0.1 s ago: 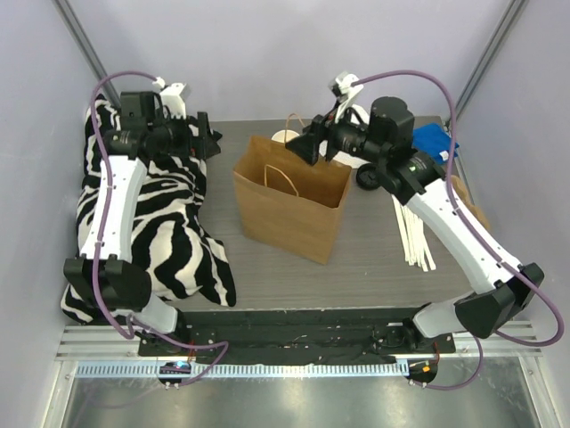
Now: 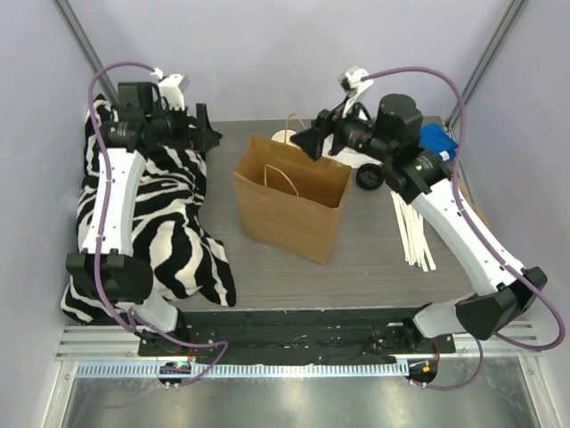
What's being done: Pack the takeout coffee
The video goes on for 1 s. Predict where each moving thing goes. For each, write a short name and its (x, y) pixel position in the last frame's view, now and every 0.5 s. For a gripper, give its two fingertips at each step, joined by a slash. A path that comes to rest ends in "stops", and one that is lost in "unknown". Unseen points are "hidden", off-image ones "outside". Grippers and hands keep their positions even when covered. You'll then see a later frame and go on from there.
robot's left gripper: (190, 139)/(218, 141) (184, 140)/(213, 141) (177, 194)/(207, 196)
robot's right gripper: (293, 136)/(314, 122) (387, 115)/(417, 119) (388, 191)/(417, 195)

